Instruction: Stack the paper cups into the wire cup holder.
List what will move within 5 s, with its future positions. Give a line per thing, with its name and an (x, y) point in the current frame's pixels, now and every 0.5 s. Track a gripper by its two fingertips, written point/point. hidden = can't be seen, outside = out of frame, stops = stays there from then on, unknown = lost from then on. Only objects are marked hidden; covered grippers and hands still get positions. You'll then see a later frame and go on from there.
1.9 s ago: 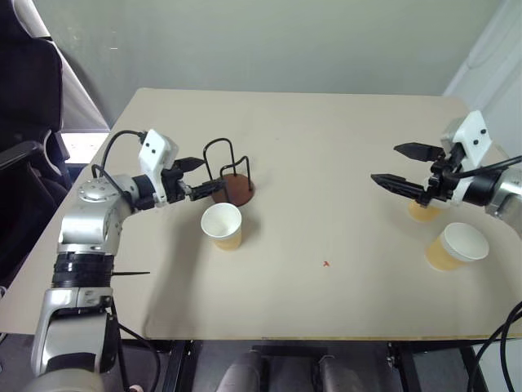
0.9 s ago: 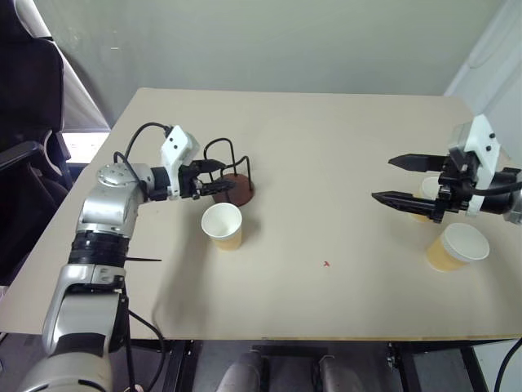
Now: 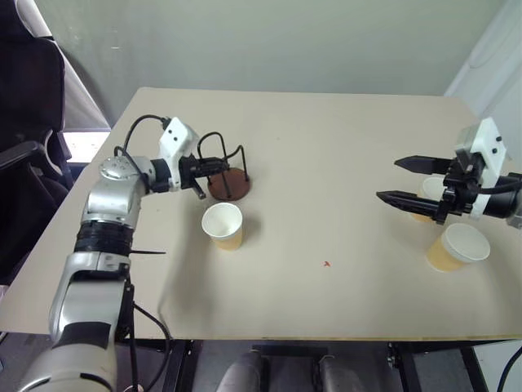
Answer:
wire cup holder with wooden base: (226, 169) (273, 165) (328, 199) (336, 235) (330, 244) stops
yellow and white paper cup: (457, 247) (457, 247) (457, 247) (457, 247) (457, 247) (457, 247) (457, 247) (457, 247) (457, 247) (454, 245) (428, 227)
left gripper: (228, 163)/(230, 167) (273, 158)/(275, 162) (328, 190)/(327, 195) (341, 228)/(338, 234) (334, 238)/(331, 243) (334, 228)/(326, 260) (330, 205)/(323, 244) (316, 173)/(311, 214) (301, 175)/(294, 216) (289, 181)/(282, 222) (282, 182)/(274, 222)
right gripper: (394, 163)/(376, 194) (410, 173)/(392, 204) (435, 185)/(413, 218) (453, 207)/(433, 243) (458, 203)/(439, 239) (453, 203)/(434, 240) (444, 210)/(427, 247) (460, 229)/(443, 264) (461, 240)/(450, 271) (459, 245)/(450, 263) (438, 232)/(429, 242)

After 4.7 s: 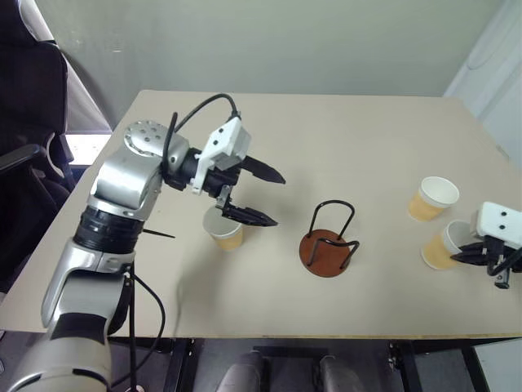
yellow and white paper cup: (453, 244) (407, 217) (363, 200) (351, 217) (332, 238) stops
yellow and white paper cup: (223, 226) (223, 226) (223, 226) (223, 226) (223, 226) (223, 226) (223, 226) (223, 226) (223, 226) (223, 225) (231, 210)
left gripper: (285, 183)/(278, 224) (280, 181)/(273, 221) (277, 180)/(271, 219) (278, 180)/(272, 219) (274, 177)/(266, 218) (250, 171)/(240, 215) (231, 183)/(221, 227) (213, 194)/(203, 238) (211, 209)/(201, 248) (220, 226)/(214, 246) (225, 218)/(226, 224)
right gripper: (458, 247)/(449, 257) (419, 222)/(409, 234) (377, 207)/(367, 220) (363, 220)/(358, 236) (351, 215)/(353, 246) (352, 196)/(352, 237) (360, 195)/(362, 237) (369, 194)/(372, 236) (370, 193)/(373, 236) (368, 193)/(370, 235) (368, 194)/(369, 234)

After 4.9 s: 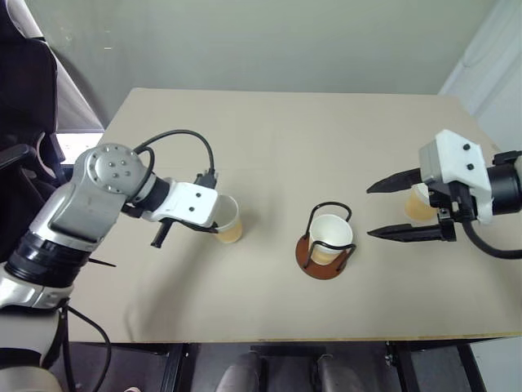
yellow and white paper cup: (223, 218) (267, 183) (323, 172) (336, 199) (339, 207) (339, 211) (337, 218) (336, 225) (334, 232) stops
left gripper: (218, 226)/(218, 232) (258, 191)/(260, 198) (309, 178)/(311, 188) (324, 203)/(323, 212) (327, 211)/(325, 220) (328, 215)/(325, 223) (327, 214)/(323, 226) (332, 180)/(321, 210) (337, 147)/(319, 194) (300, 156)/(286, 205) (281, 163)/(271, 211)
right gripper: (366, 192)/(367, 233) (376, 202)/(376, 242) (387, 216)/(387, 254) (403, 211)/(400, 249) (435, 186)/(425, 226) (445, 181)/(432, 223) (443, 180)/(430, 220) (434, 179)/(422, 217) (424, 178)/(414, 214) (427, 181)/(419, 213) (432, 189)/(425, 214)

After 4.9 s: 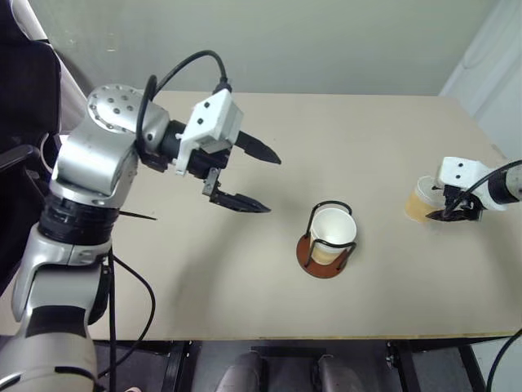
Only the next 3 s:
yellow and white paper cup: (431, 199) (430, 189) (396, 180) (362, 201) (351, 214) (339, 226) (335, 230)
left gripper: (281, 163)/(272, 211) (280, 166)/(270, 213) (274, 168)/(264, 214) (272, 169)/(264, 214) (272, 169)/(267, 213) (272, 170)/(271, 213) (266, 160)/(273, 199)
right gripper: (431, 189)/(425, 216) (433, 189)/(424, 204) (404, 188)/(393, 203) (380, 199)/(369, 215) (385, 183)/(373, 198) (390, 167)/(376, 182) (414, 168)/(399, 179)

